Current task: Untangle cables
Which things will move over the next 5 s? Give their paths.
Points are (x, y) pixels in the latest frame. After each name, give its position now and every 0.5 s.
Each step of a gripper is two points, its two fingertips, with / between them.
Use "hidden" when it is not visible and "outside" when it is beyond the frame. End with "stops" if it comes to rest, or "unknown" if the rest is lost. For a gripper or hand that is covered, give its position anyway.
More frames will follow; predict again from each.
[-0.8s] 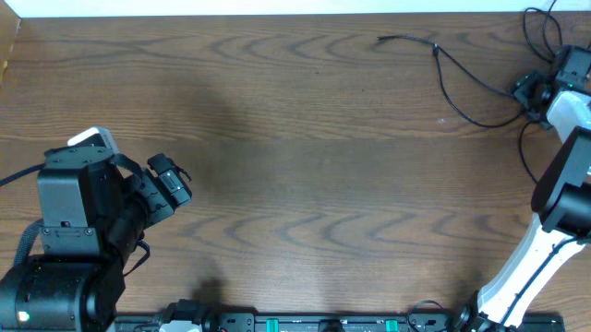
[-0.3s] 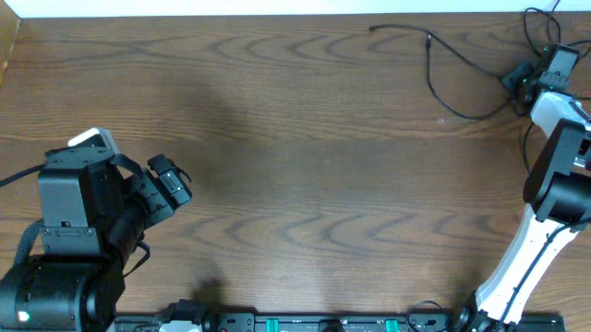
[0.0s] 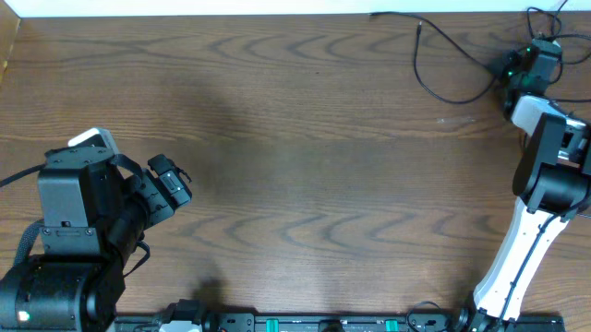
robot's left gripper: (119, 190)/(175, 163) (120, 191)/(176, 164) (118, 183)/(174, 157) (105, 195)/(164, 170) stops
robot's right gripper: (509, 52)/(509, 52) outside outside outside outside outside outside outside outside (493, 193)/(562, 192) (476, 174)/(534, 177)

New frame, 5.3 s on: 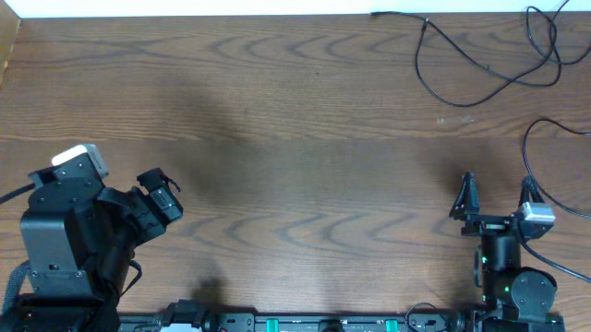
robot's left gripper: (104, 196)/(164, 170) (104, 196)/(164, 170) (104, 196)/(164, 170) (97, 220)/(158, 196) (138, 212)/(187, 197) (159, 192)/(203, 181) (161, 190)/(207, 183) (166, 188)/(214, 185) stops
robot's right gripper: (469, 174)/(522, 178) (459, 182)/(510, 188) stops

